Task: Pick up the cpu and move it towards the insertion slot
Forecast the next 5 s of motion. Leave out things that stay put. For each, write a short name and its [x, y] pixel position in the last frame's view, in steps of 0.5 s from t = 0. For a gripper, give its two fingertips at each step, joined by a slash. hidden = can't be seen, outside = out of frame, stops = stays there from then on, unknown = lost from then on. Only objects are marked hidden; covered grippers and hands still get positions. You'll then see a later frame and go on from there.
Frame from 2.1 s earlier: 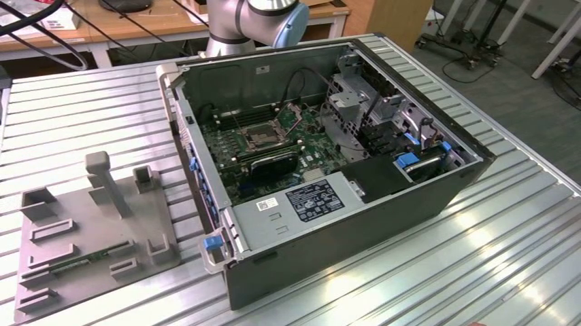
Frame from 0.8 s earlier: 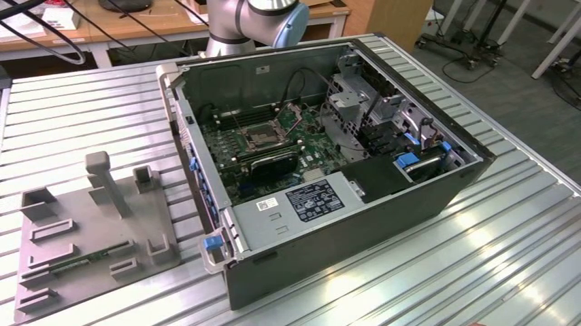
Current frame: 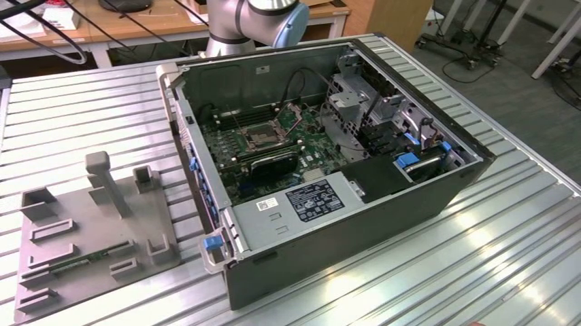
silver square CPU: hidden hidden hidden [0, 148] [0, 146] [4, 145] [7, 144] [10, 143] [12, 143] [15, 142] [19, 142]
black two-finger gripper: outside outside [0, 160]/[5, 149] [0, 158]/[15, 147] [0, 156]/[25, 145] [0, 154]/[31, 144] [0, 153]/[35, 143] [0, 152]/[37, 143] [0, 152]/[39, 142] [0, 151]/[43, 141] [0, 151]/[46, 141]

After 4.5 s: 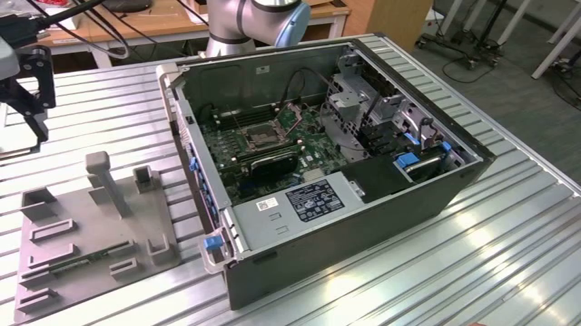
silver square CPU: [15, 142] [19, 142] [21, 141] [23, 140] [27, 140] [31, 139] [35, 138] [38, 137] [41, 137] stops
black two-finger gripper: [0, 151]/[43, 141] [0, 151]/[46, 141] [0, 150]/[48, 140] [0, 149]/[50, 139] [4, 149]/[54, 139] [7, 148]/[58, 138] [11, 147]/[62, 137] [14, 146]/[65, 136] [17, 146]/[68, 135] [17, 144]/[68, 133] [15, 142]/[67, 131]

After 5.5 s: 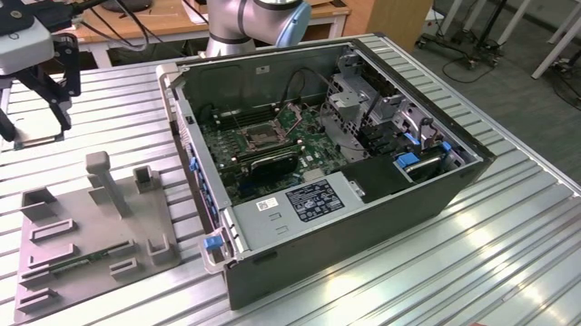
silver square CPU: [37, 130] [35, 128] [33, 125] [33, 125] [33, 125] [35, 125] [38, 124] [48, 122] [57, 121] [66, 120] [77, 118]
black two-finger gripper: [13, 139]/[65, 129] [10, 137]/[64, 126] [7, 134]/[62, 123] [7, 134]/[62, 123] [7, 134]/[62, 123] [9, 134]/[64, 123] [13, 133]/[67, 122] [22, 131]/[76, 121] [32, 130]/[84, 119] [42, 128]/[93, 118] [52, 126]/[102, 117]

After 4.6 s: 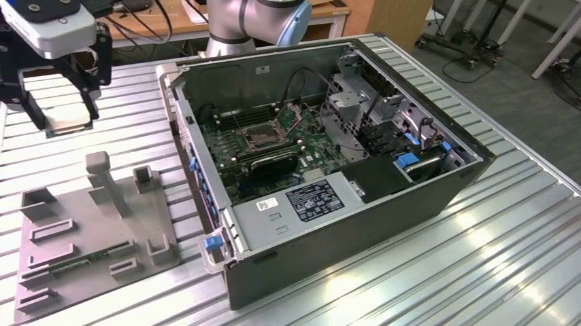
silver square CPU: [68, 120] [79, 118] [90, 115] [107, 113] [118, 111] [129, 109] [136, 108] [143, 107] [150, 106] [156, 105] [161, 104]
black two-finger gripper: [44, 128]/[94, 118] [55, 126]/[105, 116] [67, 124]/[116, 114] [84, 121]/[131, 112] [96, 119]/[142, 110] [107, 117]/[151, 108] [114, 116]/[158, 107] [122, 115]/[166, 106] [129, 114]/[172, 105] [135, 113]/[178, 104] [140, 112]/[183, 103]

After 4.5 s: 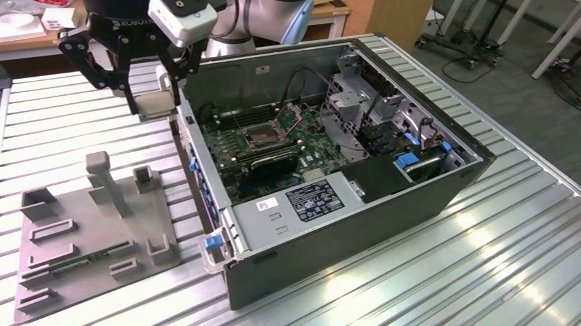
silver square CPU: [156, 105] [161, 104] [166, 103] [171, 102] [176, 101] [184, 100] [191, 99] [198, 98] [205, 97] [212, 96] [218, 95]
black two-finger gripper: [135, 113]/[178, 104] [140, 112]/[183, 103] [146, 111]/[188, 102] [151, 110]/[192, 101] [156, 109]/[198, 100] [164, 108]/[205, 99] [172, 106]/[212, 98] [180, 105]/[218, 97] [187, 103]/[225, 96] [195, 102]/[232, 95] [201, 101]/[238, 94]

